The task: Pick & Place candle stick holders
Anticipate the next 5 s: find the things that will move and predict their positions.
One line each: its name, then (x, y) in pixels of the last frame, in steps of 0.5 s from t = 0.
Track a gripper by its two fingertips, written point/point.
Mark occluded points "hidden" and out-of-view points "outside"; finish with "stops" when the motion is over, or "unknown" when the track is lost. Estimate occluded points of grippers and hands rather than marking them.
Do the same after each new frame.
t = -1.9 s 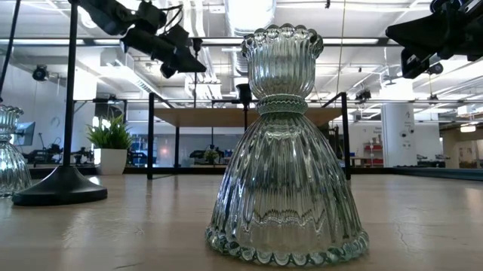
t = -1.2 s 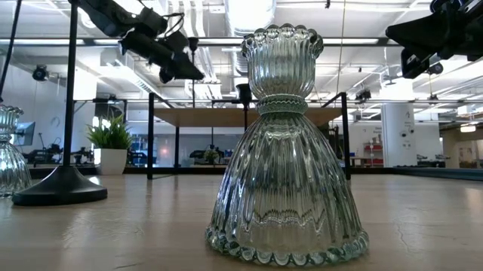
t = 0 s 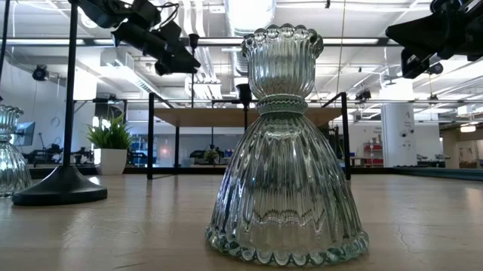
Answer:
robot's left gripper: (195, 71)/(198, 65) (175, 63)/(178, 57) (142, 43)/(144, 32) (97, 40)/(97, 23) (55, 60)/(59, 44) (40, 79)/(41, 58) (9, 105)/(11, 88) (6, 116)/(9, 97) outside (1, 117)/(3, 95) (2, 135)/(2, 116)

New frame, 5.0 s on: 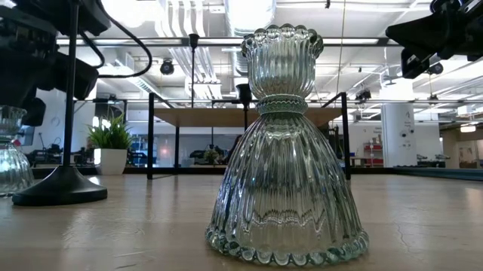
ribbed glass candle holder: (6, 154) (8, 154) (6, 150) (44, 95) (101, 52) (155, 54) (178, 73) (175, 81) (174, 85) (174, 89) (174, 92)
robot's left gripper: (2, 135)/(2, 116) outside (2, 138)/(2, 136) (35, 73)/(34, 71) (93, 31)/(92, 30) (158, 40)/(158, 40) (175, 65)/(175, 65) (170, 72)/(170, 72) (172, 79)/(172, 79) (176, 82)/(175, 80) (174, 84)/(173, 83)

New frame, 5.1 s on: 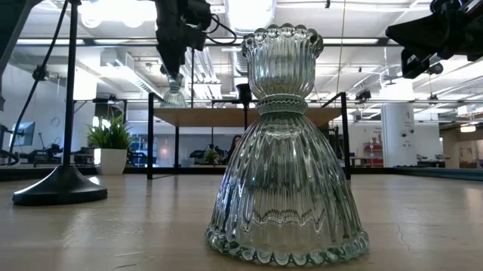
robot's left gripper: (174, 85)/(173, 83) (177, 85)/(176, 84) (180, 85)/(180, 84) (175, 85)/(175, 84) (174, 81)/(174, 81) (162, 65)/(162, 64) (152, 8)/(150, 1) outside outside outside outside

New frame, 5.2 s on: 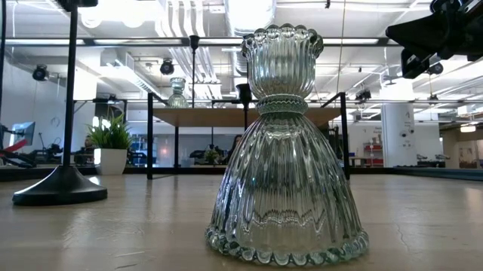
tall black candlestick holder: (69, 105) (69, 105) (69, 105) (69, 105) (69, 105) (69, 105) (76, 105) (129, 80) (194, 48) (207, 52) (217, 54)
robot's left gripper: (67, 10)/outside (23, 29)/(10, 16) (34, 46)/(14, 32) (69, 43)/(52, 32) (74, 24)/(57, 11) (80, 27)/(62, 15) (80, 20)/(78, 19) (149, 8)/(149, 7) (195, 4)/(195, 4) (218, 17)/(218, 17) (218, 26)/(219, 26)

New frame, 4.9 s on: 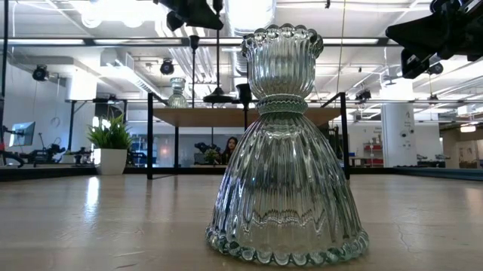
tall black candlestick holder: (218, 56) (218, 59) (220, 70) (217, 63) (215, 60) (215, 58) (218, 61) (221, 66) (223, 64) (222, 63) (219, 63)
robot's left gripper: (219, 27)/(219, 27) (221, 36)/(221, 36) (222, 50)/(222, 50) (219, 38)/(219, 38) (216, 35)/(217, 35) (215, 34)/(215, 34) (220, 42)/(220, 42) (224, 45)/(224, 44) (227, 42)/(227, 42) (223, 47)/(226, 45) (215, 47)/(218, 45)

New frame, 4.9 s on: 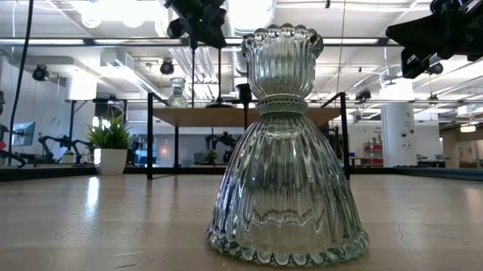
robot's left gripper: (219, 47)/(223, 46) (212, 41)/(215, 40) (219, 37)/(222, 35) (217, 41)/(224, 37) (210, 38)/(217, 35) (201, 38)/(205, 31) (169, 47)/(170, 39) (181, 38)/(173, 24) (182, 96)/(175, 91) (173, 105)/(152, 98) (174, 113)/(132, 101)

